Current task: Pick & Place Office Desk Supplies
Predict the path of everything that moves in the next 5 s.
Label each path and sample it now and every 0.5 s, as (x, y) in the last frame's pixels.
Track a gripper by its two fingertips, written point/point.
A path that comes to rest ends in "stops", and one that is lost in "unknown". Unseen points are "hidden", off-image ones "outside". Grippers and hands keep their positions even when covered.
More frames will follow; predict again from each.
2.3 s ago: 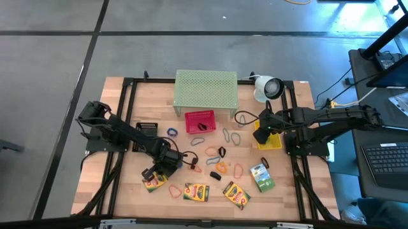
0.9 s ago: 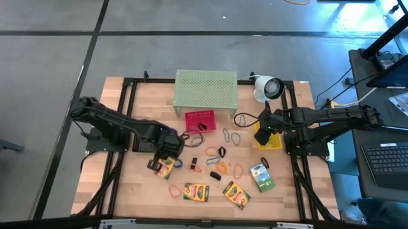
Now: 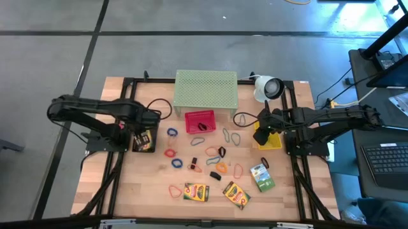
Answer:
yellow crayon box: (143, 138) (143, 140) (145, 143) (146, 146) (147, 147) stops
robot's left gripper: (139, 131)/(139, 131) (140, 131)/(140, 131) (145, 137)/(145, 137) (147, 138)/(147, 138) (147, 139)/(147, 139) (147, 135)/(147, 141) (168, 129)/(173, 133) (170, 138)/(175, 142) (169, 139)/(174, 143) (167, 141)/(173, 147) (168, 144)/(171, 147)

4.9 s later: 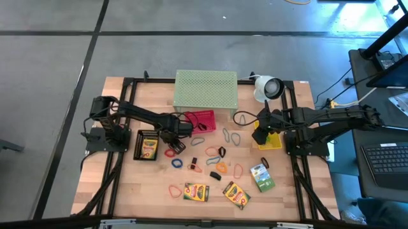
robot's left gripper: (168, 144)/(171, 147) (170, 146)/(170, 146) (174, 143)/(174, 143) (182, 134)/(182, 134) (197, 121)/(197, 121) (196, 125)/(196, 125) (196, 125)/(196, 125) (196, 125)/(196, 125) (199, 124)/(200, 128) (190, 123)/(191, 130) (174, 131)/(174, 139)

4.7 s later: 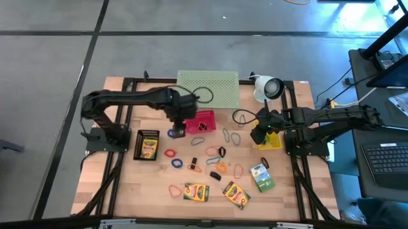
blue hair tie: (172, 133) hidden (172, 133) hidden hidden hidden (192, 123) (204, 109) (209, 109) stops
robot's left gripper: (183, 122)/(183, 130) (173, 133)/(174, 140) (172, 133)/(173, 140) (173, 136)/(173, 142) (173, 142)/(173, 142) (175, 143)/(175, 143) (197, 121)/(197, 121) (207, 114)/(207, 114) (213, 115)/(213, 115) stops
robot's right gripper: (252, 131)/(256, 127) (252, 131)/(256, 127) (252, 132)/(256, 128) (251, 132)/(255, 128) (251, 132)/(255, 128) (243, 131)/(246, 127) (230, 119)/(230, 114) (228, 109)/(228, 105) (216, 110)/(217, 106) (213, 111)/(214, 106) (210, 109)/(210, 107)

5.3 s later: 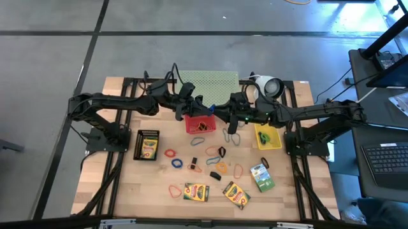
blue hair tie: (212, 109) (229, 112) (245, 116) (259, 119) hidden hidden hidden hidden hidden hidden (263, 139)
robot's left gripper: (212, 114)/(212, 114) (212, 110)/(211, 111) (202, 117)/(198, 118) (180, 138)/(180, 141) (170, 144)/(170, 148) (166, 151)/(165, 155) (168, 155)/(167, 159) (168, 156)/(167, 160) (168, 157)/(168, 159) (167, 161)/(167, 161) (175, 151)/(175, 151)
robot's right gripper: (210, 110)/(210, 108) (210, 109)/(210, 109) (228, 108)/(228, 107) (266, 125)/(266, 125) (265, 137)/(266, 137) (268, 138)/(269, 138) (269, 138)/(269, 138) (268, 138)/(271, 137) (265, 139)/(273, 136) (263, 138)/(270, 135) (247, 126)/(252, 122)

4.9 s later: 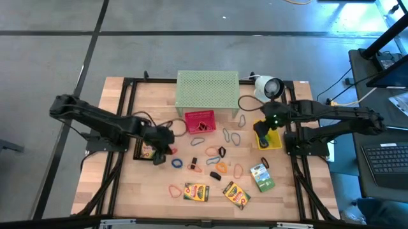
red hair tie: (173, 151) (186, 132) (188, 130) (189, 130) (191, 130) (191, 130) (191, 131) (191, 131) (190, 132) (190, 131) (204, 128)
robot's left gripper: (172, 154)/(172, 154) (187, 133)/(187, 133) (188, 131)/(188, 131) (189, 128)/(189, 128) (192, 130)/(192, 130) (191, 130)/(191, 130) (191, 130)/(191, 130) (191, 131)/(190, 131) (190, 131)/(190, 131) (190, 131)/(190, 131) (190, 125)/(190, 126)
robot's right gripper: (253, 129)/(259, 125) (229, 123)/(230, 115) (206, 123)/(208, 115) (197, 129)/(197, 121) (195, 128)/(196, 120) (195, 127)/(195, 121) (194, 124)/(194, 123) (194, 128)/(194, 121) (192, 129)/(193, 117) (190, 125)/(191, 122) (191, 124)/(191, 124)

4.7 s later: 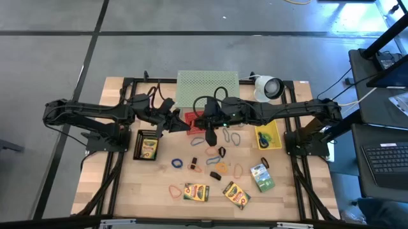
red hair tie: (190, 130) (214, 127) (238, 124) (252, 122) hidden hidden hidden hidden hidden hidden hidden
robot's left gripper: (191, 129)/(191, 129) (190, 123)/(189, 125) (188, 129)/(186, 133) (180, 138)/(179, 142) (177, 149)/(176, 154) (180, 153)/(178, 157) (179, 153)/(178, 157) (180, 153)/(178, 157) (180, 150)/(180, 155) stops
robot's right gripper: (190, 124)/(190, 124) (193, 122)/(193, 121) (226, 116)/(226, 116) (262, 128)/(262, 128) (268, 140)/(269, 139) (269, 141)/(270, 140) (266, 144)/(270, 141) (260, 142)/(264, 136) (261, 159)/(260, 154) (259, 167)/(257, 162) (256, 170)/(254, 165)

